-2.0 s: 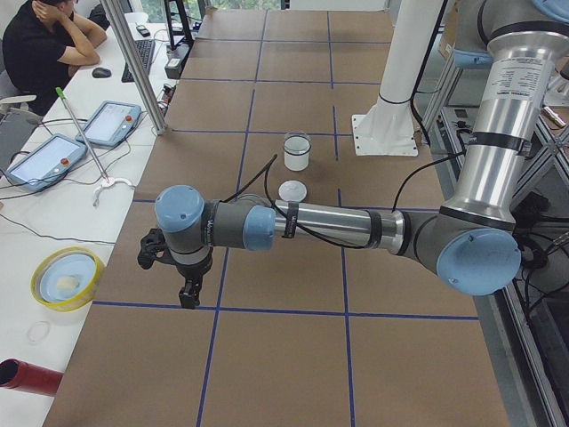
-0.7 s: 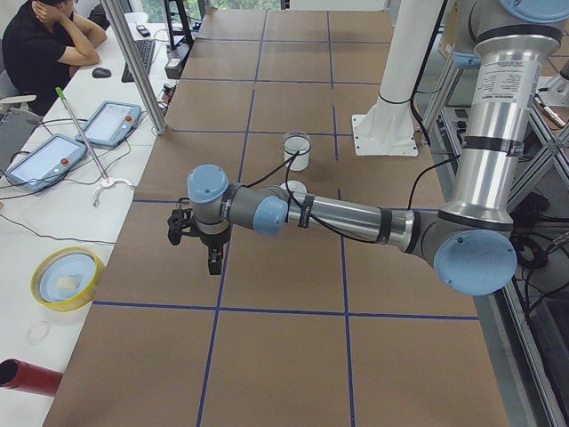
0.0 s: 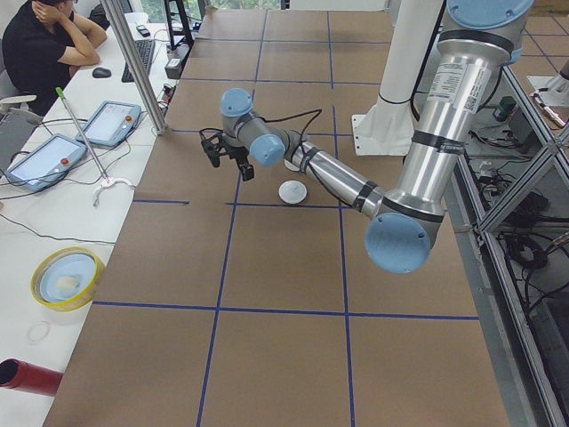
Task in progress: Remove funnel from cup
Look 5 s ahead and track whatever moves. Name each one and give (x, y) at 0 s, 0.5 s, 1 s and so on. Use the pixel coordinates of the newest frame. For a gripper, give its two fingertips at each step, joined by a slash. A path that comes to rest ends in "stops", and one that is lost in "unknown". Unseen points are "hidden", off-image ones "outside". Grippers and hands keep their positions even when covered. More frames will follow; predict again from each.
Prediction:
clear glass funnel: (297, 142) (297, 142) (297, 142) (297, 142) (297, 142) (297, 142) (295, 139) (289, 130) (284, 122) (258, 128) (228, 137)
robot's left gripper: (246, 179)/(234, 159) (272, 150)/(255, 137) (287, 142)/(270, 133) (291, 142)/(277, 135) (290, 143)/(278, 138) (291, 143)/(282, 140) (289, 142)/(286, 140) (289, 136)/(289, 135) (274, 118)/(273, 118) (238, 110)/(237, 109) (213, 130)/(212, 130)

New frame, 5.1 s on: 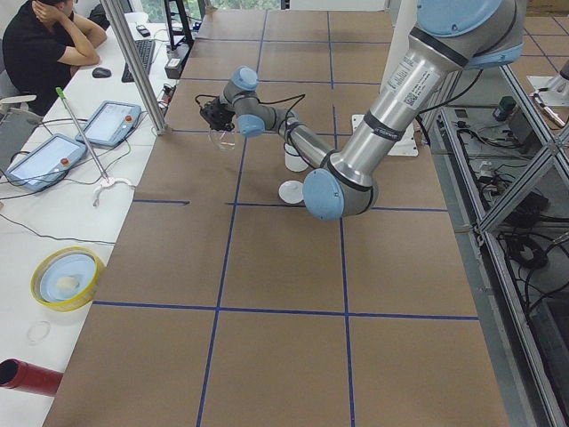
clear glass funnel: (222, 139) (221, 145) (221, 152) (221, 160) stops
robot's left gripper: (208, 133)/(207, 133) (206, 145)/(205, 144) (208, 149)/(207, 148) (214, 153)/(211, 150) (227, 157)/(215, 140) (253, 168)/(239, 151) (275, 184)/(262, 169) (291, 189)/(278, 177) (298, 190)/(286, 179) stops

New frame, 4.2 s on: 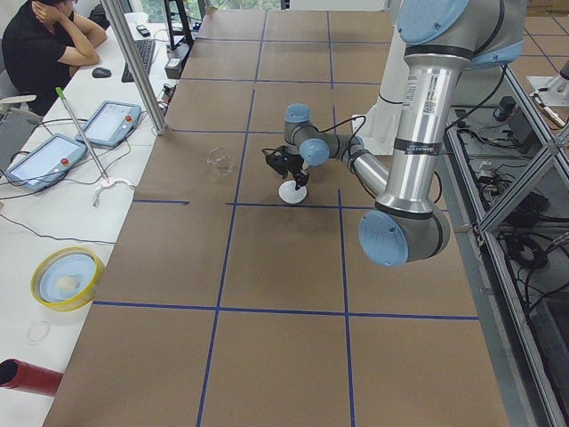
white round lid: (293, 191) (292, 191) (292, 191) (291, 190) (290, 180) (289, 166) (290, 150) (294, 145) (296, 143) stops
robot's left gripper: (298, 190)/(286, 180) (297, 193)/(285, 183) (296, 192)/(286, 183) (295, 190)/(288, 184) (293, 181)/(288, 175) (291, 164)/(285, 159) (292, 148)/(286, 143) (295, 143)/(289, 139) (299, 141)/(292, 138) stops

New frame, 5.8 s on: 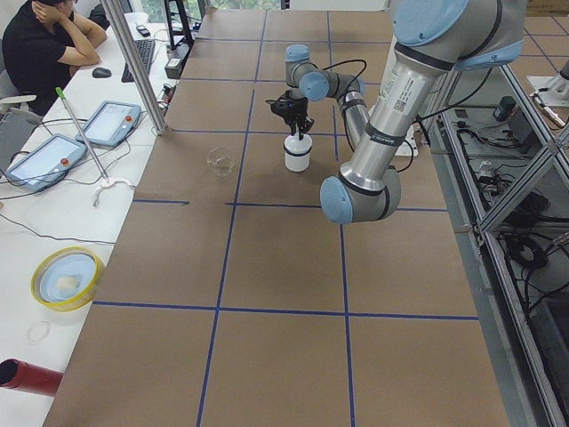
robot's left gripper: (301, 140)/(294, 137) (301, 140)/(295, 137) (301, 141)/(294, 138) (301, 142)/(294, 138) (305, 141)/(289, 132) (289, 144)/(277, 131) (263, 179)/(258, 160) (226, 238)/(231, 212) (200, 303)/(207, 271) (203, 319)/(210, 286) (209, 312)/(214, 280)

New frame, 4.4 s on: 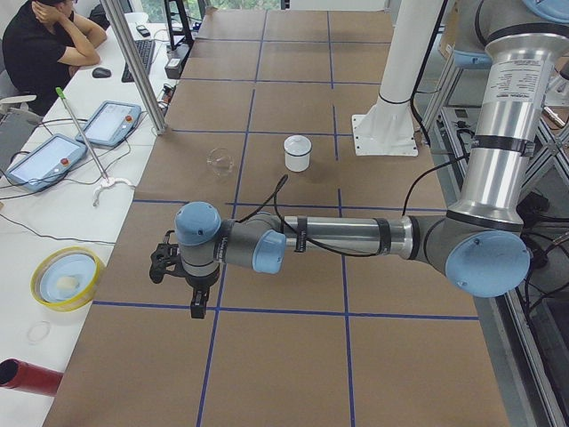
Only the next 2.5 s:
robot's left gripper: (201, 313)/(208, 281) (207, 314)/(212, 282) (213, 312)/(218, 279) (209, 309)/(214, 274) (226, 320)/(228, 285) (230, 321)/(232, 286)

